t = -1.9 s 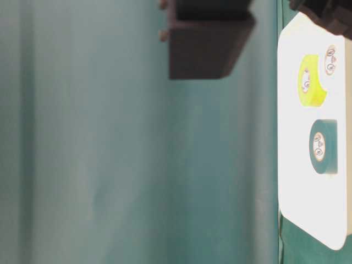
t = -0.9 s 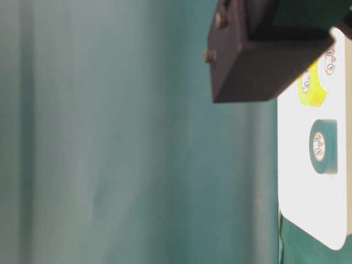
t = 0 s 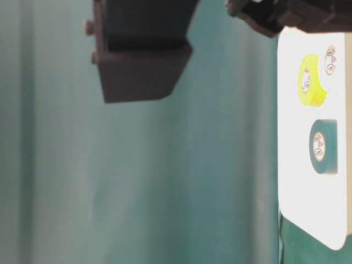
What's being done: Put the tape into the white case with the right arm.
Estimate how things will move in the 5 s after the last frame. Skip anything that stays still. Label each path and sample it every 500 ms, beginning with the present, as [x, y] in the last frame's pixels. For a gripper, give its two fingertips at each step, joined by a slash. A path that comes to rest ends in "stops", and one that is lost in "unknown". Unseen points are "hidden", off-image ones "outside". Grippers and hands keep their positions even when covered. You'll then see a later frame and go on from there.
red tape roll: hidden hidden hidden [295, 116] [279, 117] [283, 125] [300, 130] [303, 131] stops
black robot gripper: outside outside outside [288, 118]/[292, 117] [274, 117]/[277, 118] [274, 124]/[278, 125] [289, 108]/[296, 109] [268, 55]/[289, 53] outside outside outside

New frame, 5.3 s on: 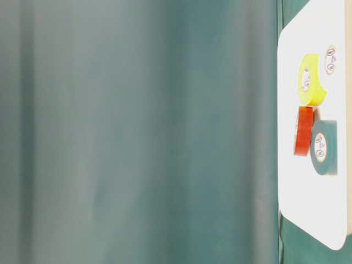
blue tape roll: hidden hidden hidden hidden hidden hidden hidden hidden hidden [301, 174] [281, 177]
black robot gripper: outside outside outside outside outside outside outside outside outside [297, 174]/[326, 174] [277, 177]/[302, 179]

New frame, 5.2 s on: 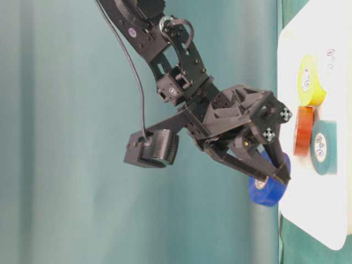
blue tape roll: [269, 178] [291, 181] [313, 185] stops
black robot gripper: [266, 179]/[288, 182] [262, 177]/[288, 180] [259, 176]/[288, 178] [257, 125]/[287, 121] outside outside outside outside outside outside [297, 25]/[309, 25]

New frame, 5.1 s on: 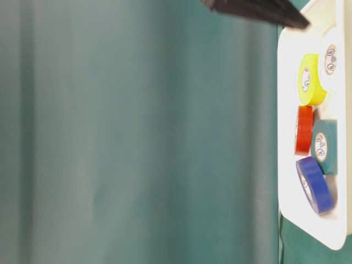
black tape roll: hidden hidden hidden hidden hidden hidden hidden hidden [350, 213] [336, 200] [304, 188]
black robot gripper: [297, 25]/[309, 25] outside outside outside outside outside outside outside outside [328, 200]/[351, 205] [299, 191]/[320, 199]

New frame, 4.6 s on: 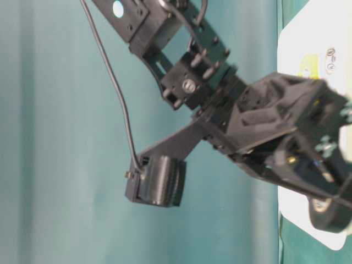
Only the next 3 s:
black tape roll: [332, 197] [297, 185] [295, 192] [330, 192] stops
black robot gripper: [328, 200]/[351, 205] [291, 189]/[312, 197] [290, 196]/[311, 203] [286, 194]/[321, 203] [282, 158]/[317, 163] [259, 96]/[287, 95] [252, 57]/[275, 58]

